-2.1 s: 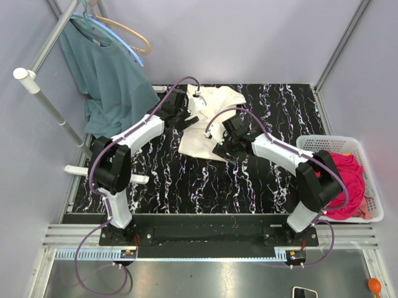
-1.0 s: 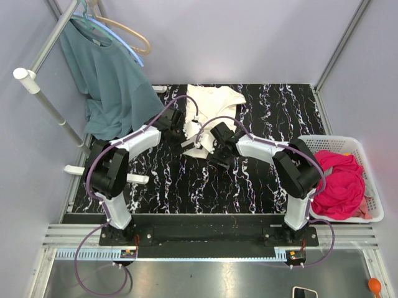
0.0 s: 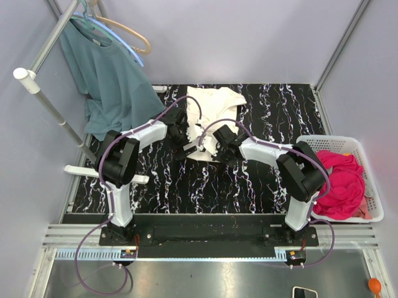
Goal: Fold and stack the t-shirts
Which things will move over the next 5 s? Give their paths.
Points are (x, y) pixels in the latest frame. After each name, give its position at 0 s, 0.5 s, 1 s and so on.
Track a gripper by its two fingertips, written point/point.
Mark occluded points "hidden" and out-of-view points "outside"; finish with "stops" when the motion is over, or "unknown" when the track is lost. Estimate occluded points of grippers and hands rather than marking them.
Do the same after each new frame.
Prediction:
cream t-shirt: (211, 123) (211, 123) (213, 127) (209, 145) (208, 141) (210, 137) (210, 133) (209, 129) stops
robot's left gripper: (179, 142)/(184, 158) (183, 148)/(186, 157) (186, 158)/(186, 158) (177, 179)/(177, 179) (178, 156)/(178, 156) (186, 127)/(186, 127) (190, 115)/(190, 115) (189, 111)/(189, 112) (180, 97)/(189, 110) (174, 93)/(186, 107) (178, 99)/(190, 115)
robot's right gripper: (228, 163)/(228, 162) (228, 164)/(228, 163) (228, 169)/(228, 169) (223, 188)/(223, 188) (222, 163)/(222, 163) (233, 138)/(233, 138) (236, 122)/(236, 122) (233, 118)/(233, 118) (234, 120)/(239, 109) (236, 122)/(246, 108) (236, 123)/(252, 112)

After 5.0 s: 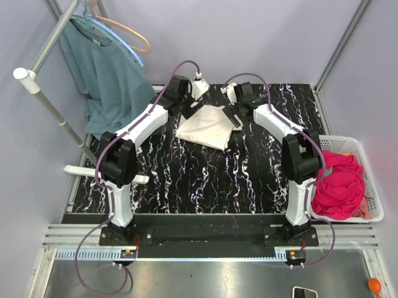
cream t-shirt: (208, 127) (208, 127) (208, 127) (207, 127) (208, 127) (235, 119) (263, 112) (282, 109) (295, 109) (301, 106) (298, 104)
robot's left gripper: (177, 94)/(190, 110) (181, 110)/(192, 126) (182, 113)/(192, 128) (182, 116)/(191, 131) (181, 118)/(191, 133) (182, 117)/(191, 133) (180, 112)/(189, 128) (178, 112)/(187, 129) stops
robot's right gripper: (238, 122)/(252, 110) (231, 123)/(247, 121) (225, 126)/(239, 128) (220, 125)/(232, 128) (207, 129)/(216, 131) (220, 134)/(220, 134) (264, 115)/(264, 115) (297, 116)/(297, 116) (314, 115)/(314, 115) (320, 110)/(320, 110) (312, 110)/(312, 110)

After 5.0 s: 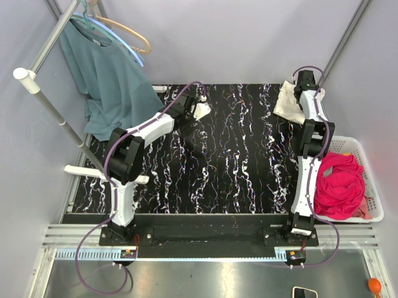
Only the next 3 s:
robot's left gripper: (177, 114)/(187, 131) (178, 114)/(187, 131) (178, 115)/(187, 131) (176, 118)/(186, 134) (164, 103)/(181, 116) (145, 103)/(167, 113) (141, 106)/(164, 114)
robot's right gripper: (312, 110)/(312, 110) (311, 107)/(326, 100) (315, 104)/(332, 97) (298, 107)/(317, 102) (289, 105)/(309, 103) (283, 110)/(304, 106) (281, 111)/(302, 108)

